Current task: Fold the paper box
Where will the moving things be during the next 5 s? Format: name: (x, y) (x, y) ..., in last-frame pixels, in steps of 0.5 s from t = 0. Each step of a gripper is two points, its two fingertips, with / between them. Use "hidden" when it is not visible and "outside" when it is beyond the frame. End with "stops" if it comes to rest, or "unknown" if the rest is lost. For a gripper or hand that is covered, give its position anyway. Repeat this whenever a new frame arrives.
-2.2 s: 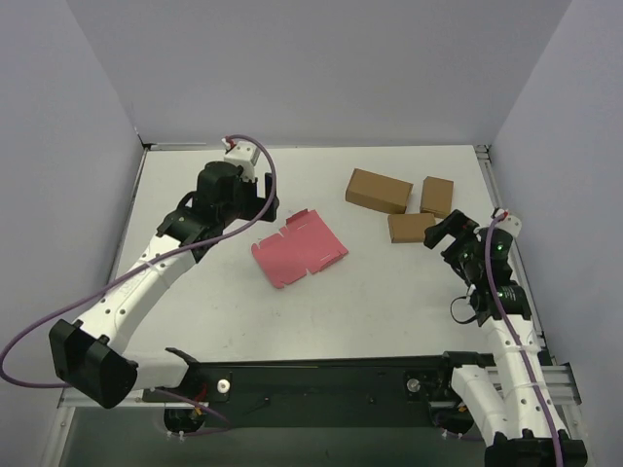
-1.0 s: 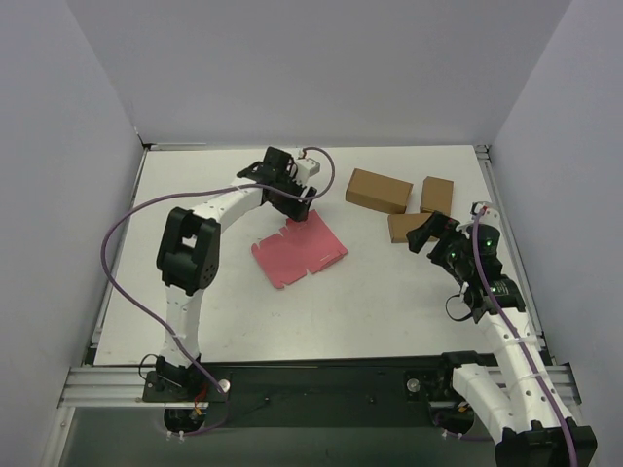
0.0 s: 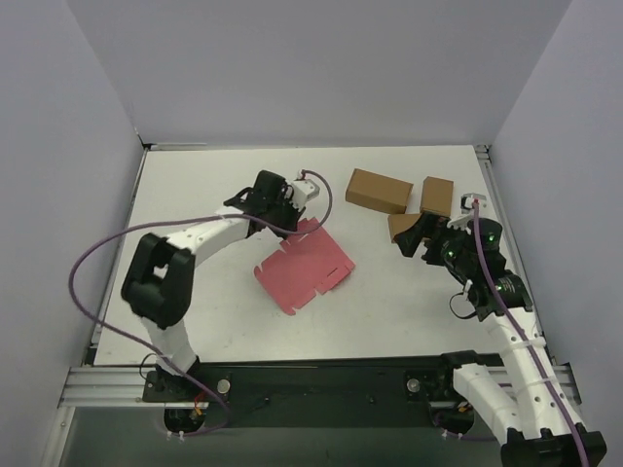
pink paper box blank: (304, 267) (312, 287) (318, 297) (320, 300) (319, 300) (330, 298) (338, 294) (340, 293) (338, 292) (331, 294) (324, 298)
robot's left gripper: (296, 229)/(296, 229) (296, 249)/(296, 249) (301, 259)/(301, 259) (303, 262)/(303, 262) (303, 261)/(303, 261) (283, 240)/(300, 257) (310, 308)/(323, 319) (328, 307)/(335, 313) (329, 314)/(335, 319) (301, 273)/(316, 285) (285, 281)/(300, 293)
robot's right gripper: (396, 237)/(422, 240) (348, 266)/(370, 251) (343, 266)/(364, 250) (341, 273)/(353, 262) (344, 275)/(344, 275) (349, 273)/(350, 273) (349, 271)/(349, 271) (351, 267)/(351, 267) (348, 265)/(348, 265) (344, 277)/(344, 277) (344, 268)/(344, 268)

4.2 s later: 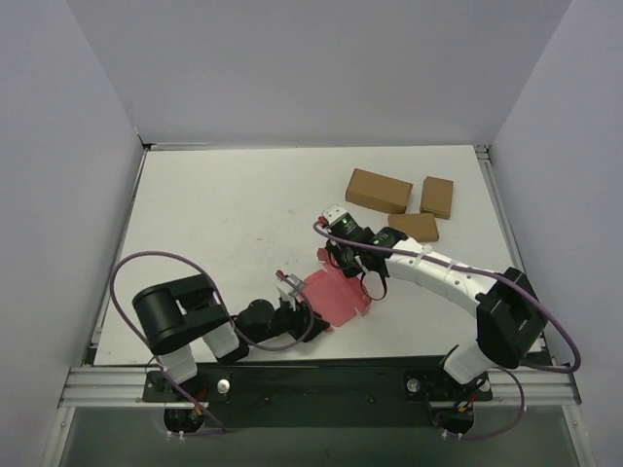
pink paper box blank: (336, 292) (329, 296) (322, 299) (316, 303) (315, 303) (324, 304) (330, 304) (323, 306) (312, 321) (307, 325) (303, 328)
robot's left gripper: (321, 315)/(330, 323) (287, 265)/(303, 276) (286, 278)/(301, 291) (282, 268)/(299, 280) (290, 268)/(300, 276) (295, 273)/(299, 277) (305, 283)/(306, 284) (304, 284)/(305, 284) (298, 297)/(299, 297) (296, 301)/(296, 302) (293, 282)/(305, 286)
robot's right gripper: (346, 267)/(346, 267) (344, 278)/(344, 278) (342, 269)/(342, 269) (340, 274)/(340, 274) (340, 274)/(340, 274) (341, 273)/(341, 273) (343, 265)/(343, 265) (333, 271)/(333, 271) (322, 289)/(322, 289) (314, 298)/(314, 298) (315, 297)/(315, 297)

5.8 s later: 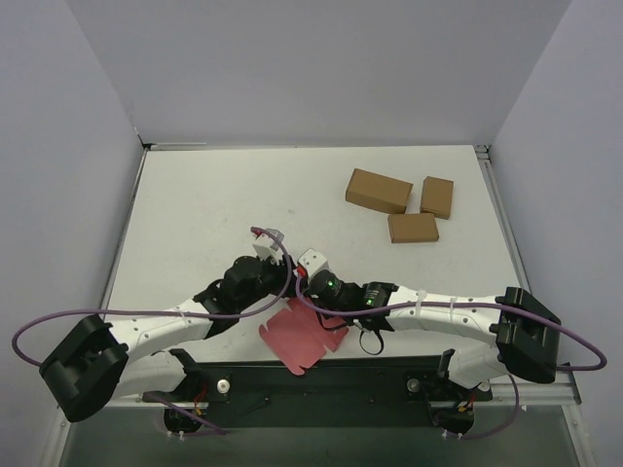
pink paper box blank: (303, 329) (303, 334) (305, 336) (312, 326) (306, 321) (305, 323) (307, 315) (310, 307) (313, 298) (317, 297) (316, 302)
robot's left gripper: (298, 272)/(312, 276) (301, 276)/(314, 280) (302, 267)/(316, 271) (287, 252)/(302, 255) (294, 263)/(310, 266) (298, 268)/(312, 272) (299, 275)/(314, 277) (296, 278)/(311, 279) (277, 289)/(291, 291) (293, 314)/(303, 315) (299, 312)/(307, 314)
robot's right gripper: (318, 297)/(318, 297) (322, 299)/(322, 299) (324, 298)/(324, 297) (326, 285)/(326, 285) (320, 285)/(320, 285) (320, 285)/(320, 285) (324, 290)/(324, 290) (325, 290)/(325, 290) (325, 271)/(325, 271) (327, 270)/(327, 270) (325, 281)/(325, 281)

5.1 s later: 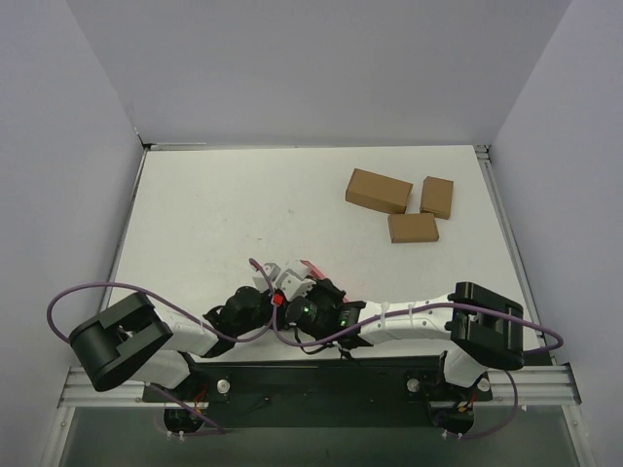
robot's left gripper: (299, 312)/(308, 314) (291, 285)/(304, 287) (293, 265)/(309, 264) (297, 269)/(310, 267) (294, 267)/(310, 263) (302, 263)/(310, 260) (307, 267)/(311, 265) (311, 272)/(315, 271) (312, 284)/(320, 281) (304, 269)/(317, 276) (308, 268)/(320, 282)

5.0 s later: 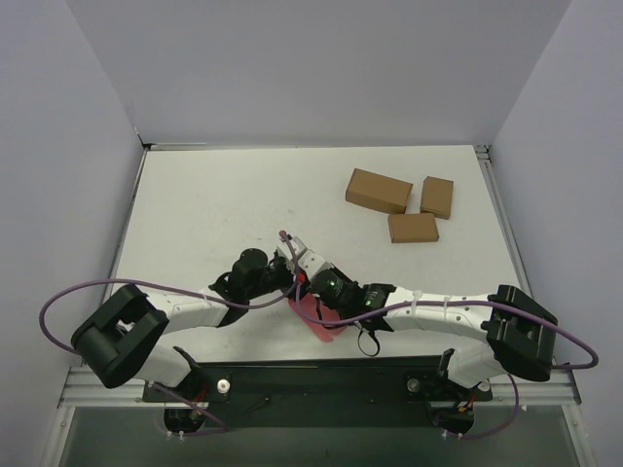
pink paper box blank: (318, 304) (318, 304) (318, 304) (318, 304) (321, 298) (324, 296) (326, 297) (331, 292) (335, 287) (338, 281) (339, 280)
robot's left gripper: (308, 268)/(320, 282) (310, 264)/(321, 278) (319, 269)/(322, 274) (321, 270)/(321, 270) (316, 267)/(316, 267) (307, 269)/(307, 269) stops
robot's right gripper: (330, 279)/(331, 279) (332, 279)/(332, 279) (333, 278)/(333, 278) (334, 278)/(335, 278) (337, 289)/(361, 275) (341, 276)/(365, 283) (323, 272)/(336, 287) (334, 266)/(342, 278) (337, 261)/(339, 265) (334, 252)/(338, 258) (333, 250)/(337, 258)

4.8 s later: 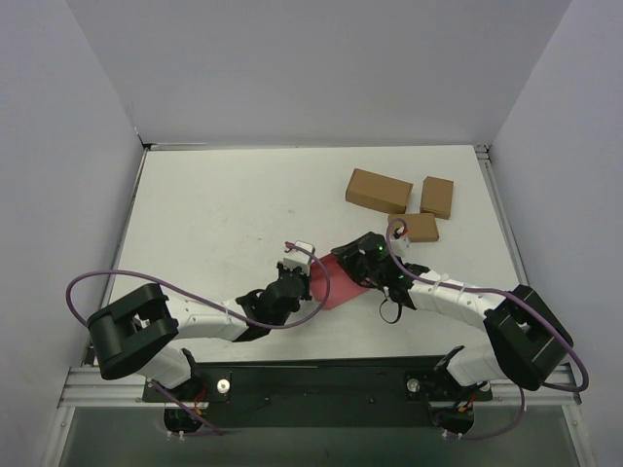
pink paper box blank: (339, 280) (339, 280) (336, 275) (331, 267) (336, 269) (345, 274) stops
robot's left gripper: (309, 269)/(309, 269) (310, 269)/(310, 269) (308, 269)/(321, 274) (284, 266)/(307, 280) (290, 271)/(304, 284) (305, 279)/(305, 279) (312, 284)/(312, 284) (314, 287)/(314, 287) (314, 287)/(315, 287) (311, 279)/(323, 291) (292, 272)/(307, 283)

